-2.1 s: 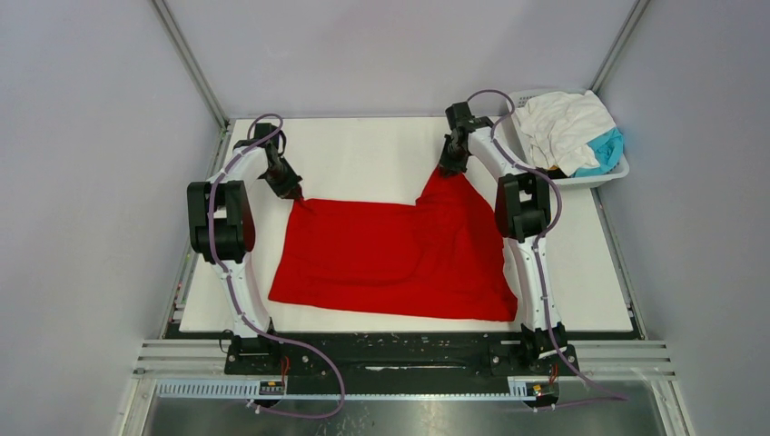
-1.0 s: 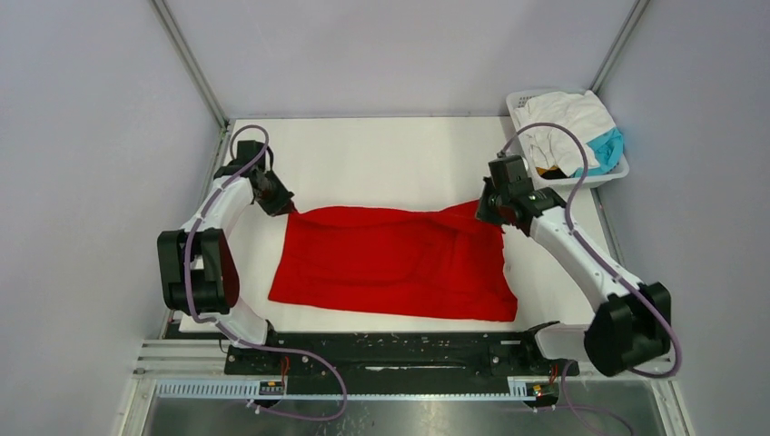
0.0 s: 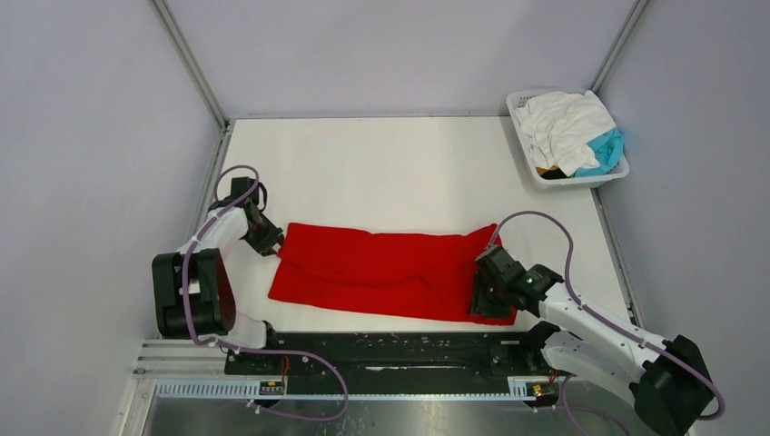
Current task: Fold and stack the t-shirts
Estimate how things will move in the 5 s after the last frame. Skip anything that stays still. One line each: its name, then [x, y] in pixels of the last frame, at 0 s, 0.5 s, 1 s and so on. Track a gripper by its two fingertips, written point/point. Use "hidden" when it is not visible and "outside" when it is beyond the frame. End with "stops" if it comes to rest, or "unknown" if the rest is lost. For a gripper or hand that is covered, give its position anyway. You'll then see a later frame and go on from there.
red t-shirt: [393, 273] [393, 275] [392, 276] [397, 270] [411, 256] [417, 251] [416, 251] [433, 241] [437, 237] stops
robot's left gripper: [275, 252]/[280, 247] [267, 241]/[291, 216] [305, 246]/[331, 227] [300, 248]/[323, 226] [339, 271]/[364, 252] [330, 298]/[360, 287] [360, 294]/[392, 292] [391, 289]/[421, 282] [407, 284]/[438, 275] [401, 287]/[432, 280] [400, 289]/[431, 284]
robot's right gripper: [468, 312]/[483, 314] [452, 272]/[482, 275] [436, 239]/[466, 247] [445, 225]/[470, 243] [440, 166]/[461, 185] [443, 144]/[470, 157] [444, 228]/[473, 238] [421, 178]/[449, 187] [414, 167]/[441, 175] [450, 162]/[481, 169] [463, 163]/[484, 174]

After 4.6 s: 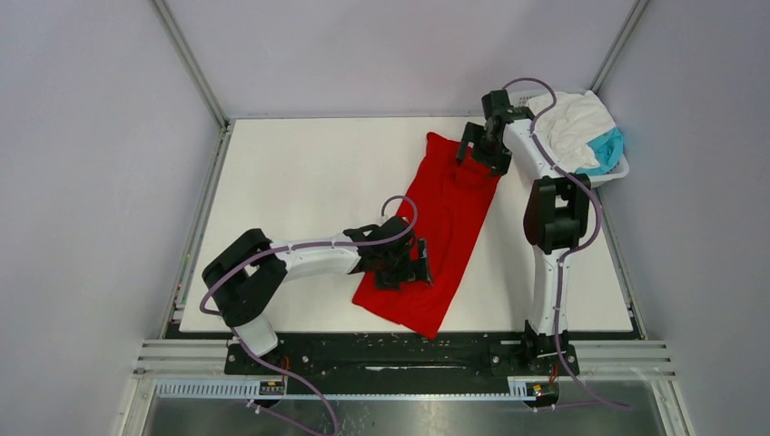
red t-shirt: [434, 234] [434, 234] [433, 234] [433, 234] [431, 234] [429, 234] [421, 220] [421, 213] [421, 213] [421, 213] [419, 238]
robot's left gripper: [400, 289]/[432, 283] [399, 289]/[431, 284] [398, 290]/[430, 285] [398, 290]/[430, 285] [393, 292]/[425, 290] [389, 293]/[422, 293] [402, 288]/[434, 288] [391, 270]/[424, 271] [353, 295]/[377, 291] [380, 291]/[380, 291] [373, 318]/[374, 318]
robot's right gripper: [459, 166]/[487, 175] [460, 170]/[479, 182] [467, 174]/[467, 174] [485, 159]/[486, 160] [478, 167]/[509, 176] [436, 197]/[464, 207] [415, 169]/[440, 180] [429, 157]/[458, 167] [453, 275]/[477, 288] [448, 294]/[454, 297] [455, 326]/[455, 326]

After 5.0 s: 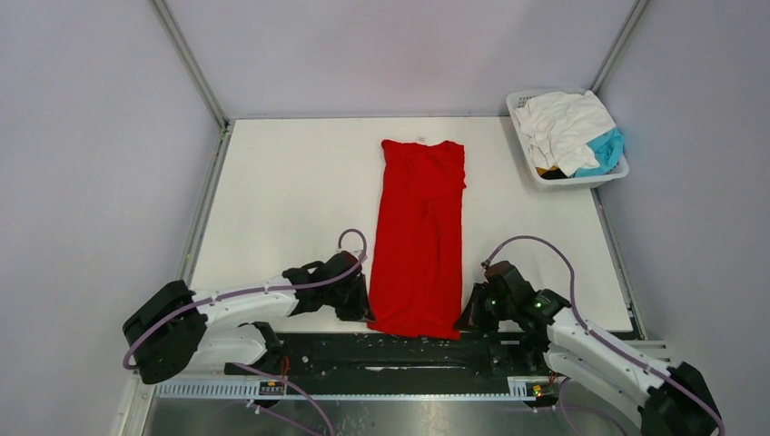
red t-shirt: [419, 238] [423, 230] [421, 214] [420, 205] [420, 201] [420, 201] [420, 203] [417, 213] [409, 243] [403, 248] [404, 242]
robot's left gripper: [373, 318]/[374, 318] [396, 287]/[397, 287] [394, 238]/[394, 238] [393, 209]/[394, 209] [373, 202]/[400, 190] [357, 244]/[381, 234] [378, 249]/[378, 249] [373, 263]/[374, 263] [359, 264]/[360, 264] [350, 241]/[351, 241] [356, 205]/[356, 205]
robot's right gripper: [455, 326]/[455, 326] [446, 317]/[446, 317] [449, 261]/[449, 261] [453, 225]/[453, 225] [448, 202]/[464, 215] [449, 244]/[472, 260] [449, 254]/[458, 260] [451, 272]/[451, 272] [458, 286]/[458, 286] [450, 270]/[450, 270] [450, 232]/[450, 232]

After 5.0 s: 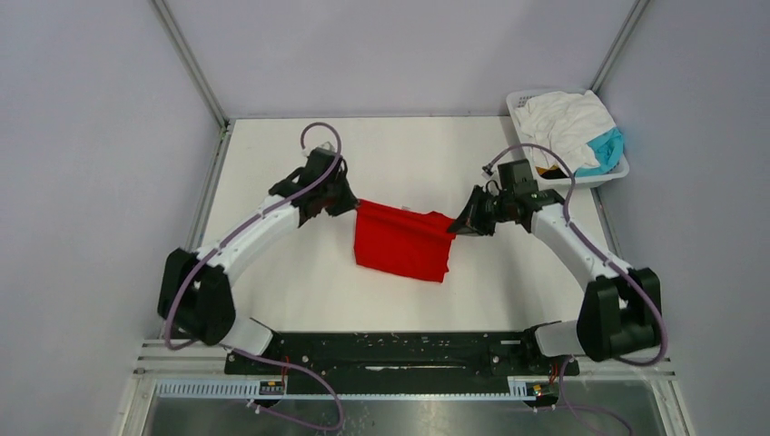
red t-shirt: [404, 241] [407, 232] [407, 230] [407, 230] [394, 240] [382, 245] [369, 223] [315, 170] [291, 155] [280, 152] [274, 151]
robot's left gripper: [357, 204]/[357, 204] [353, 191]/[370, 184] [357, 205]/[386, 194] [370, 238]/[397, 228] [343, 260]/[372, 250] [340, 245]/[351, 241] [340, 210]/[340, 210] [286, 157]/[286, 157] [246, 139]/[248, 138] [236, 138]/[264, 124] [298, 167]/[331, 155]
robot's right gripper: [450, 230]/[450, 230] [444, 205]/[456, 214] [437, 209]/[461, 223] [413, 244]/[434, 258] [429, 248]/[450, 259] [437, 252]/[458, 264] [451, 254]/[478, 263] [470, 250]/[501, 257] [472, 250]/[504, 257] [476, 251]/[507, 259] [483, 242]/[513, 253]

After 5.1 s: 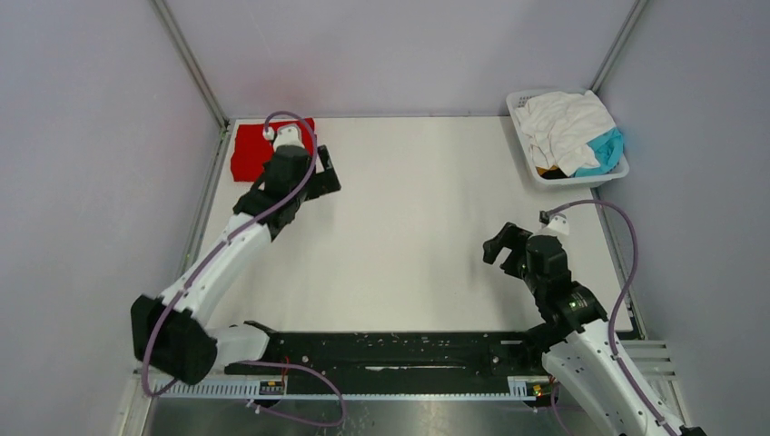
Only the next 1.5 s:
robot's left gripper: [299, 185]/[334, 175] [282, 229]/[318, 219] stops

